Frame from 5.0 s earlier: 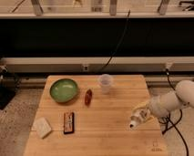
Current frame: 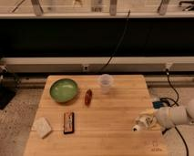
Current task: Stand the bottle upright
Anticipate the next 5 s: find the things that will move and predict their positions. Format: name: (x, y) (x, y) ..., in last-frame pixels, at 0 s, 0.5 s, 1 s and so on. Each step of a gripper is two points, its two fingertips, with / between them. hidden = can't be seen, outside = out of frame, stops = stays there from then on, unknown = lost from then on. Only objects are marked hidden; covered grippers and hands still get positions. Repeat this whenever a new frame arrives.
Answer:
clear plastic bottle with white cap: (145, 122) (145, 122) (145, 122) (146, 122) (146, 121) (146, 120) (148, 118) (150, 115) (150, 112) (148, 110) (147, 110)
robot's right gripper: (144, 126)/(140, 118) (144, 125)/(141, 119) (144, 124)/(141, 118) (144, 123)/(143, 119) (145, 124)/(142, 116) (145, 125)/(141, 116) (146, 120)/(145, 118) (148, 116)/(148, 115) (148, 113)/(147, 112) (145, 110)/(145, 109) (145, 112)/(144, 110)

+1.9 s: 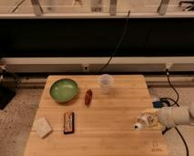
clear plastic bottle with white cap: (146, 121) (146, 120) (148, 118) (150, 116) (150, 113) (148, 110) (147, 110) (150, 112) (154, 116) (155, 118) (157, 117)
robot's right gripper: (145, 124)/(142, 117) (145, 124)/(141, 116) (145, 121)/(144, 118) (148, 117)/(148, 115) (148, 114)/(148, 113) (145, 111)/(145, 109) (145, 111)/(144, 110) (148, 114)/(147, 113) (152, 118)/(151, 117) (154, 120)/(153, 119) (154, 120)/(154, 118)

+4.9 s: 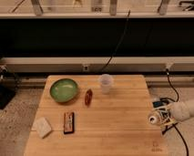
clear plastic bottle with white cap: (156, 117) (158, 116) (159, 115) (159, 115) (159, 116) (158, 117) (155, 120) (150, 122) (145, 123) (144, 121) (142, 120)
robot's right gripper: (154, 120)/(153, 118) (156, 119)/(155, 118) (156, 119)/(156, 117) (157, 118)/(156, 117) (158, 118)/(157, 117) (158, 120)/(157, 119) (153, 124)/(152, 123) (148, 127)/(147, 125) (143, 126)/(142, 124) (143, 123)/(143, 121) (142, 122)/(142, 120)

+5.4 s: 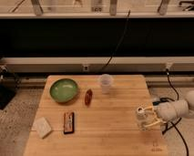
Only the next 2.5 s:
clear plastic bottle with white cap: (142, 118) (138, 118) (134, 118) (131, 118) (127, 119) (125, 120)
robot's right gripper: (141, 121)/(140, 120) (137, 121)/(137, 119) (133, 120)/(132, 118) (130, 120)/(129, 118) (126, 121)/(126, 119) (124, 122)/(123, 120)

